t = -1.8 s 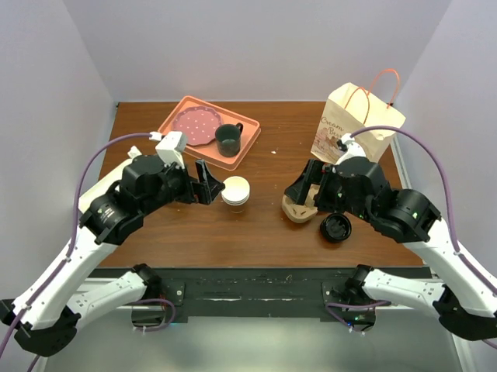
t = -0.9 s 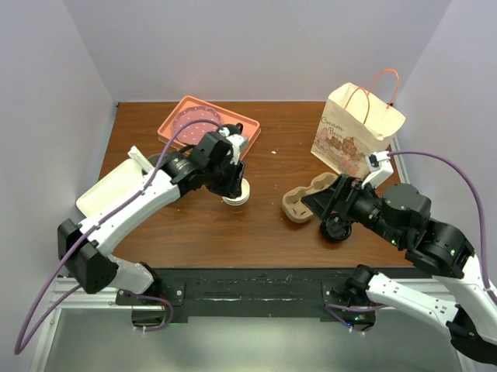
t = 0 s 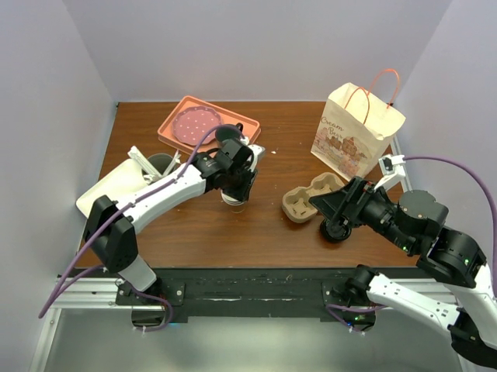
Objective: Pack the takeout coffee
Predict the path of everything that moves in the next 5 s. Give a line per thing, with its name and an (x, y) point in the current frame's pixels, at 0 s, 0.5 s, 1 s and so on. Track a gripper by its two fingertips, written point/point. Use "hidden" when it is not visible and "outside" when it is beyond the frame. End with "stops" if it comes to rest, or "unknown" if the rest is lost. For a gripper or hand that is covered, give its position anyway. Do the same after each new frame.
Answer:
single paper cup: (235, 192) (233, 191) (230, 190) (229, 187) (230, 187) (226, 186) (222, 186) (223, 191) (225, 191) (227, 190) (228, 187)
stack of paper cups: (235, 195) (233, 194) (231, 193) (231, 191) (232, 191) (228, 190) (223, 191) (224, 195) (227, 195) (230, 194) (230, 191)
robot's left gripper: (241, 195)/(247, 198) (243, 197)/(245, 198) (241, 191)/(241, 191) (240, 188)/(240, 189) (239, 186)/(239, 186) (237, 175)/(237, 175) (234, 182)/(234, 182) (231, 188)/(231, 188) (237, 183)/(237, 183) stops
robot's right gripper: (309, 197)/(327, 198) (311, 197)/(329, 200) (309, 196)/(328, 199) (306, 195)/(326, 198) (307, 195)/(327, 198) (308, 195)/(328, 199) (294, 191)/(313, 197) (268, 180)/(284, 190) (243, 178)/(253, 186) (240, 176)/(248, 182) (240, 177)/(247, 182)

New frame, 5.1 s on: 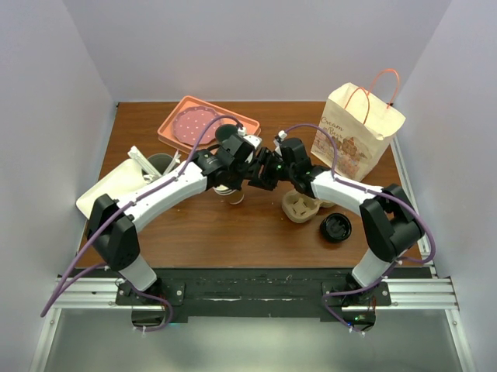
single paper cup: (228, 186) (227, 188) (226, 185) (225, 178) (224, 171) (225, 175) (231, 204) (236, 224) stops
robot's left gripper: (235, 182)/(235, 182) (234, 183)/(234, 183) (234, 182)/(234, 182) (234, 176)/(234, 176) (230, 160)/(230, 160) (236, 175)/(236, 175) (243, 214)/(243, 214) (244, 222)/(244, 222) (248, 215)/(261, 222) (231, 195)/(255, 206) (212, 193)/(237, 202)
robot's right gripper: (239, 177)/(248, 183) (240, 177)/(247, 183) (238, 183)/(246, 188) (239, 182)/(246, 187) (241, 179)/(250, 184) (288, 173)/(299, 177) (315, 189)/(326, 194) (320, 193)/(332, 199) (322, 199)/(333, 204) (325, 220)/(335, 225) (323, 217)/(332, 220)

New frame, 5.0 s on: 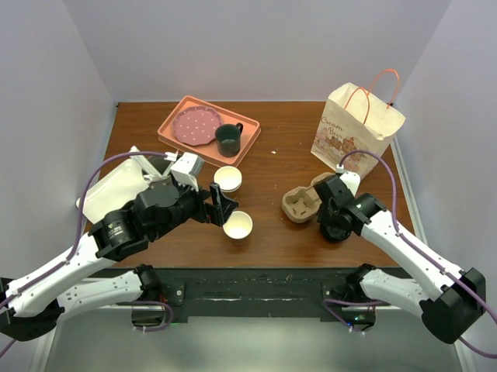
black cup lid: (335, 227) (335, 227) (335, 227) (335, 227) (312, 218) (282, 214) (267, 224) (268, 221) (265, 209) (259, 196) (259, 198)
robot's left gripper: (211, 193)/(237, 202) (208, 191)/(233, 200) (208, 191)/(233, 200) (209, 191)/(234, 199) (229, 197)/(245, 219) (251, 202)/(252, 233) (264, 204)/(260, 232) (265, 223)/(263, 230) (258, 208)/(259, 215) (252, 197)/(255, 199) (252, 197)/(254, 199)
robot's right gripper: (323, 218)/(332, 220) (322, 221)/(329, 222) (324, 222)/(327, 223) (326, 221)/(327, 221) (307, 202)/(309, 202) (277, 217)/(277, 216) (265, 230)/(265, 229) (261, 226)/(262, 225) (277, 189)/(287, 181) (272, 201)/(284, 196) (268, 196)/(277, 192)

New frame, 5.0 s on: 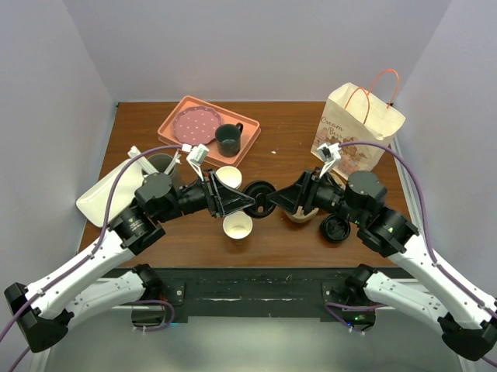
black cup lid: (259, 198) (257, 199) (252, 202) (244, 214) (238, 222) stops
robot's left gripper: (251, 198)/(254, 199) (250, 200)/(253, 202) (226, 201)/(243, 206) (211, 212)/(229, 214) (209, 224)/(225, 224) (213, 227)/(226, 227) (214, 228)/(227, 228) (216, 228)/(229, 228) (217, 226)/(230, 227) (217, 224)/(229, 225) (215, 213)/(221, 213)
robot's right gripper: (268, 195)/(276, 192) (269, 195)/(272, 194) (265, 197)/(268, 197) (253, 212)/(257, 213) (245, 219)/(249, 219) (245, 220)/(248, 221) (246, 222)/(253, 222) (245, 220)/(258, 221) (243, 224)/(255, 225) (244, 225)/(250, 225) (245, 225)/(250, 225)

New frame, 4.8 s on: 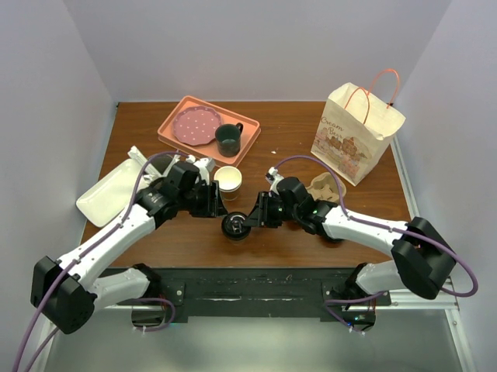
single paper cup: (236, 229) (236, 229) (236, 229) (236, 229) (236, 229) (235, 229) (235, 229) (235, 229) (234, 229) (228, 233) (222, 236)
black cup lid: (236, 226) (236, 226) (236, 226) (236, 226) (236, 226) (235, 226) (235, 226) (235, 225) (234, 225) (228, 230) (221, 234)
robot's left gripper: (215, 212)/(226, 212) (216, 222)/(220, 222) (216, 222)/(220, 222) (221, 220)/(224, 220) (221, 220)/(225, 220) (218, 213)/(223, 213) (216, 222)/(221, 222) (217, 224)/(222, 223) (214, 227)/(220, 226) (208, 228)/(218, 226) (206, 224)/(216, 223)
robot's right gripper: (245, 225)/(250, 225) (245, 225)/(250, 225) (245, 225)/(250, 225) (244, 225)/(249, 225) (244, 225)/(249, 225) (244, 225)/(249, 225) (244, 225)/(249, 225) (244, 226)/(248, 226) (238, 218)/(244, 216) (235, 217)/(250, 212) (242, 215)/(257, 216)

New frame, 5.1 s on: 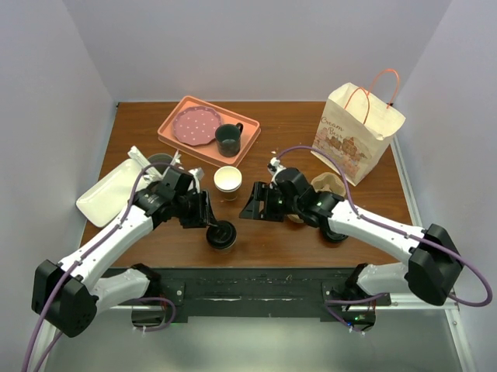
single paper cup: (222, 236) (221, 237) (221, 238) (224, 238) (229, 236) (235, 234) stops
black cup lid: (221, 234) (220, 235) (220, 236) (223, 236) (228, 234) (235, 231) stops
robot's left gripper: (205, 225)/(216, 223) (203, 217)/(214, 216) (207, 227)/(216, 226) (212, 228)/(220, 227) (214, 229)/(221, 227) (217, 232)/(224, 231) (218, 233)/(225, 231) stops
robot's right gripper: (240, 216)/(256, 218) (229, 232)/(244, 232) (224, 240)/(236, 241) (230, 240)/(237, 241) (233, 235)/(240, 234) (239, 219)/(247, 217) (245, 220)/(259, 219) (245, 230)/(253, 230) (246, 232)/(252, 232) (246, 230)/(251, 231) (256, 234)/(264, 235)

